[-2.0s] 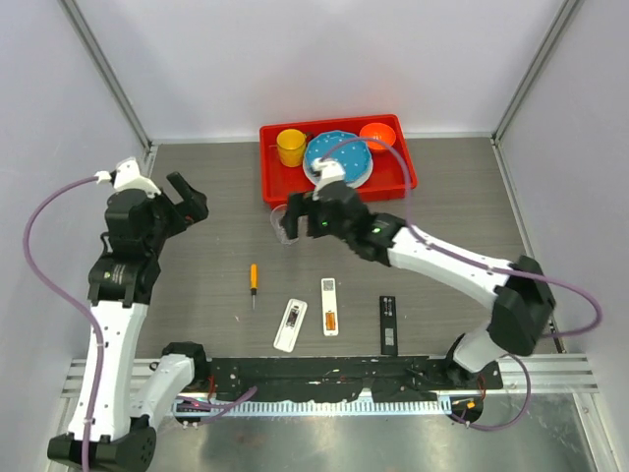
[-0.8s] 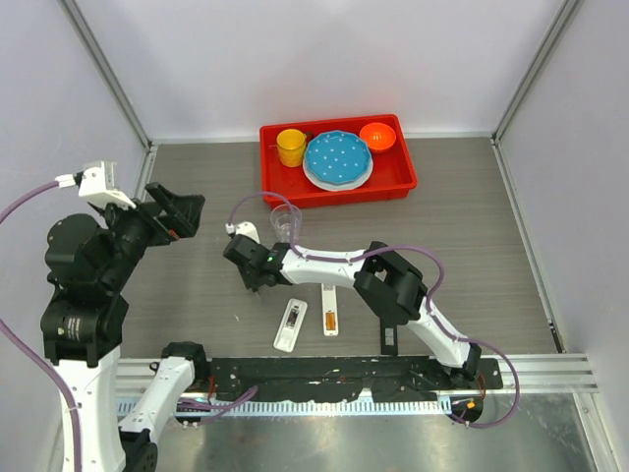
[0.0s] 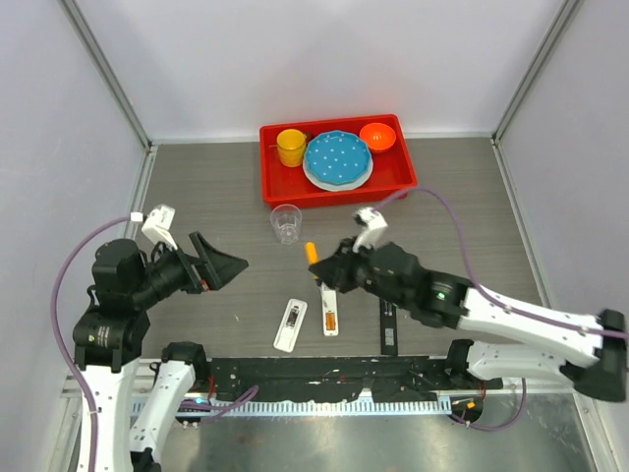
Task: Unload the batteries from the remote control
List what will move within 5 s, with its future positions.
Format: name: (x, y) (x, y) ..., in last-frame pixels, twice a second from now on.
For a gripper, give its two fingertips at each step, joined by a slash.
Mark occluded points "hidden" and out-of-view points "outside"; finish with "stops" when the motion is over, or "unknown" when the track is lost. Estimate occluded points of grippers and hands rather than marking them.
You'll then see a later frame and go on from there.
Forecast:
orange-handled screwdriver: (316, 264) (341, 268) (328, 234) (315, 237) (310, 241) (303, 256) (304, 268) (311, 266) (342, 263) (357, 273) (361, 274)
robot's left gripper: (222, 262)/(247, 259) (245, 271)/(267, 264) (296, 269)/(314, 270) (324, 260)/(331, 259) (321, 261)/(323, 261) (310, 279)/(312, 279) (312, 283)/(314, 284) (305, 281)/(319, 285) (277, 293)/(302, 295) (271, 321)/(302, 329) (284, 335)/(296, 339)
robot's right gripper: (312, 267)/(316, 266) (343, 279)/(347, 277) (324, 233)/(327, 233) (312, 233)/(314, 234) (313, 234)/(325, 237) (318, 230)/(326, 233) (303, 244)/(306, 246) (308, 245)/(310, 245) (343, 242)/(347, 242) (359, 256)/(364, 256) (363, 256)/(367, 257)

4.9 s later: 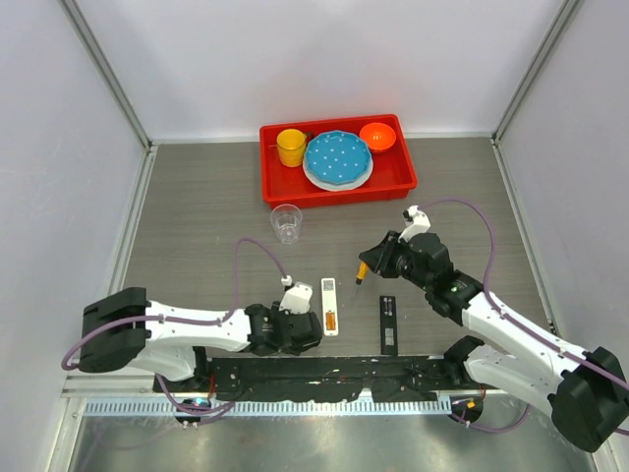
orange-handled screwdriver: (361, 274) (368, 274) (379, 270) (387, 275) (395, 280) (395, 280) (395, 281) (394, 281) (392, 281) (386, 280) (386, 279)
white remote with dark battery compartment: hidden (298, 310) (342, 270) (356, 266) (370, 262) stops
white remote with orange batteries: (329, 307) (329, 307) (329, 307) (329, 307) (329, 307) (329, 307) (321, 302) (309, 296) (274, 281) (265, 283) (265, 283)
robot's left gripper: (281, 334)/(297, 340) (284, 323)/(299, 327) (325, 281)/(341, 288) (353, 259)/(366, 266) (355, 265)/(374, 275) (331, 262)/(360, 274) (317, 289)/(343, 298) (323, 293)/(333, 296) (267, 272)/(277, 273) (245, 268)/(278, 269) (285, 244)/(318, 252)
robot's right gripper: (362, 256)/(367, 256) (369, 256)/(374, 257) (383, 252)/(388, 253) (396, 258)/(401, 259) (398, 260)/(404, 261) (399, 260)/(404, 261) (398, 261)/(403, 262) (397, 261)/(403, 262) (395, 261)/(401, 262) (387, 262)/(392, 262) (387, 261)/(392, 262)

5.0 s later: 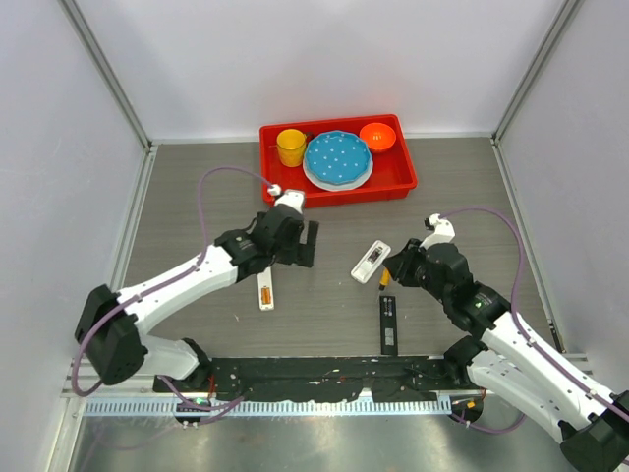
orange-handled screwdriver: (384, 280) (400, 272) (403, 277) (397, 264) (382, 245) (371, 242) (364, 245) (359, 247) stops
white remote with dark battery compartment: (371, 262) (371, 262) hidden (346, 276) (341, 281) stops
robot's left gripper: (278, 246)/(312, 253) (348, 254)/(375, 271) (357, 268)/(370, 277) (339, 273)/(351, 284) (325, 286)/(337, 297) (322, 284)/(337, 300) stops
robot's right gripper: (387, 261)/(392, 262) (404, 255)/(410, 256) (410, 260)/(414, 262) (402, 252)/(406, 254) (389, 226)/(392, 226) (375, 225)/(379, 225) (368, 227)/(372, 227) (359, 232)/(364, 232) (358, 231)/(362, 230) (355, 233)/(360, 232) (351, 233)/(356, 232)

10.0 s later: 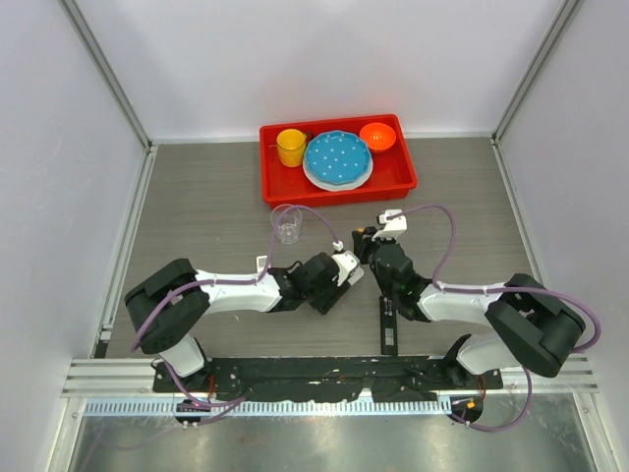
robot's left gripper: (322, 289)/(334, 302) (322, 289)/(333, 302) (322, 289)/(333, 302) (320, 290)/(332, 302) (320, 290)/(332, 302) (316, 285)/(333, 302) (340, 257)/(360, 276) (360, 270)/(361, 271) (354, 269)/(355, 270) (355, 273)/(356, 275) (340, 257)/(354, 274)
robot's right gripper: (355, 233)/(361, 232) (356, 233)/(362, 232) (352, 233)/(357, 232) (353, 233)/(358, 233) (345, 241)/(349, 242) (355, 238)/(359, 239) (361, 236)/(365, 236) (361, 242)/(368, 242) (357, 245)/(371, 243) (353, 251)/(356, 250) (355, 247)/(359, 246)

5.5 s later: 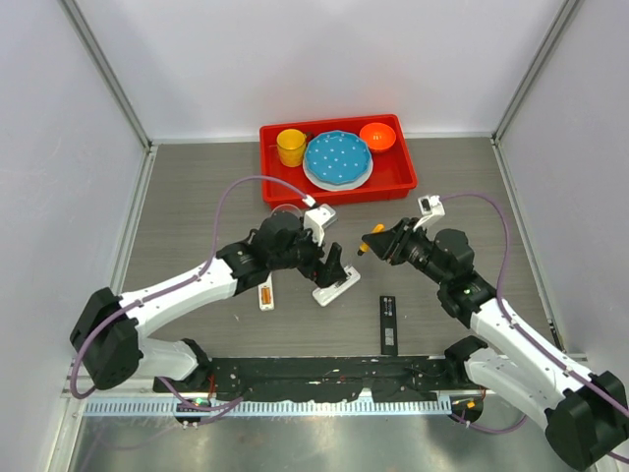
orange-handled screwdriver: (369, 243) (364, 248) (360, 251) (355, 252) stops
robot's left gripper: (325, 255)/(346, 274) (310, 285)/(330, 306) (315, 291)/(326, 303) stops
robot's right gripper: (365, 237)/(369, 237) (362, 240)/(368, 240) (360, 240)/(365, 240) (352, 246)/(358, 245) (347, 246)/(353, 244) (345, 247)/(352, 245) (342, 252)/(348, 251) (353, 248)/(360, 247) stops

